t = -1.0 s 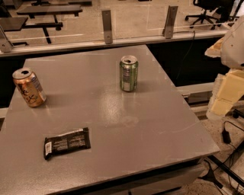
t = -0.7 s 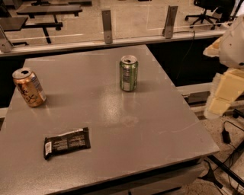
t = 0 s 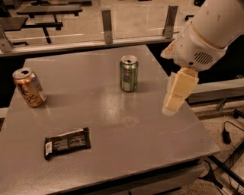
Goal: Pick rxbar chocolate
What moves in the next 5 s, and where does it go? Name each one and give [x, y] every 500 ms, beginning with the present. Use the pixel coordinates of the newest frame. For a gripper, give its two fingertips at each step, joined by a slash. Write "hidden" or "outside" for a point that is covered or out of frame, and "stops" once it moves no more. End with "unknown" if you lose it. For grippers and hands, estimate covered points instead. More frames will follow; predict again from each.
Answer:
black rxbar chocolate bar: [67, 143] [67, 143] [67, 143] [67, 143] [67, 143] [67, 143] [67, 143] [67, 143] [67, 143] [65, 138] [66, 135]
robot gripper: [168, 113]/[162, 55] [140, 121]/[133, 62] [117, 130]/[108, 71] [104, 138]/[94, 78] [95, 143]/[85, 84] [90, 147]/[80, 90] [84, 154]/[74, 98] [78, 157]/[69, 109] [72, 152]/[67, 127] [71, 145]/[68, 129] [73, 142]/[69, 126]

